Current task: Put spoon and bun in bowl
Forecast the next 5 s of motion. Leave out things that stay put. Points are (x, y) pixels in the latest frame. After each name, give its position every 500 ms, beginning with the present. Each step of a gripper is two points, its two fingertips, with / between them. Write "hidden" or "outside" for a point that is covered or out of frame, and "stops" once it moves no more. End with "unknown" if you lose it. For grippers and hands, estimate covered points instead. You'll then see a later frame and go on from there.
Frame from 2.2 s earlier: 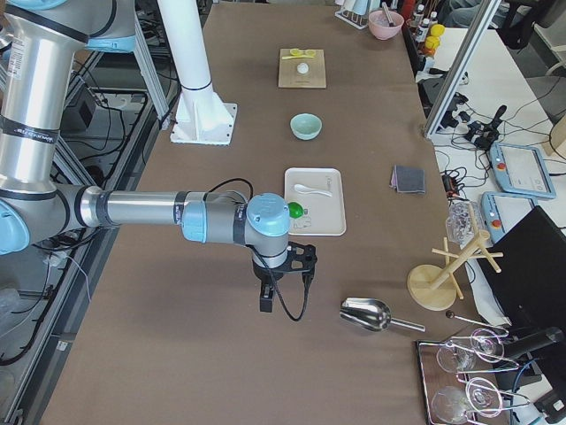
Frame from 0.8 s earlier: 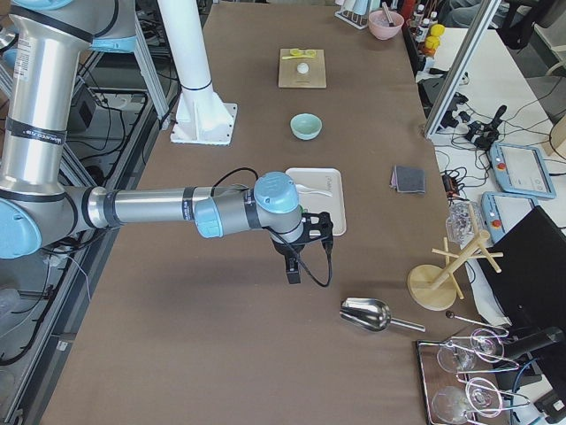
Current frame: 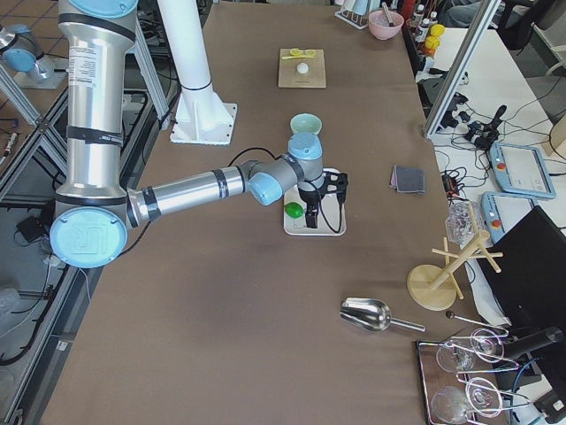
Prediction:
white spoon: hidden hidden (311, 189) (311, 189) (311, 189) (311, 189) (311, 187) (312, 166) (313, 144) (313, 125) (312, 127)
left gripper: (311, 228)/(311, 220) (312, 216)/(312, 208) (313, 203)/(313, 197) (315, 198)/(315, 192) (317, 197)/(317, 190) (317, 195)/(317, 190) (317, 192)/(317, 188) (317, 169)/(317, 166) (316, 147)/(317, 144) (316, 127)/(318, 125) (318, 135)/(319, 131)

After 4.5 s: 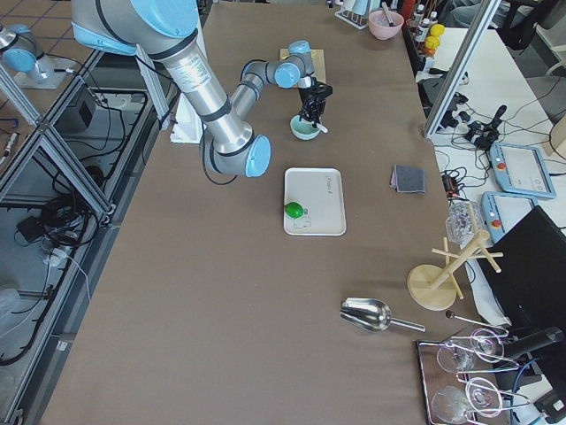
white round bun: hidden hidden hidden hidden hidden (302, 68) (303, 69) (307, 74) (311, 80) (313, 90) (309, 109)
left gripper: (316, 127)/(317, 124) (317, 134)/(318, 131) (319, 142)/(319, 137) (324, 156)/(324, 151) (335, 187)/(337, 181) (341, 208)/(344, 203) (338, 217)/(342, 211) (334, 222)/(338, 216) (330, 227)/(333, 220) (323, 236)/(326, 228) (312, 251)/(314, 243)
right gripper: outside outside outside (321, 39)/(329, 35) (311, 55)/(319, 50) (303, 66)/(312, 60) (299, 69)/(309, 62) (304, 74)/(311, 69) (309, 80)/(314, 75) (310, 91)/(315, 86) (306, 110)/(312, 105)

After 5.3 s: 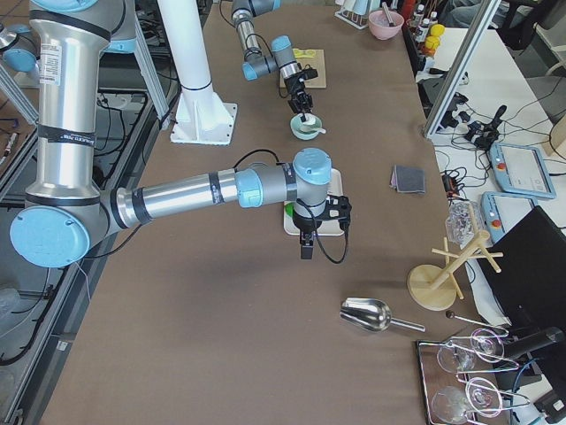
left gripper: (306, 259)/(308, 251) (306, 258)/(308, 250) (298, 267)/(300, 258) (286, 283)/(288, 273) (274, 300)/(275, 290) (266, 310)/(268, 299) stops
right gripper: (303, 120)/(310, 115) (301, 119)/(314, 115) (313, 113)/(323, 106) (319, 78)/(330, 72) (325, 38)/(336, 33) (328, 15)/(340, 10) outside outside outside outside outside

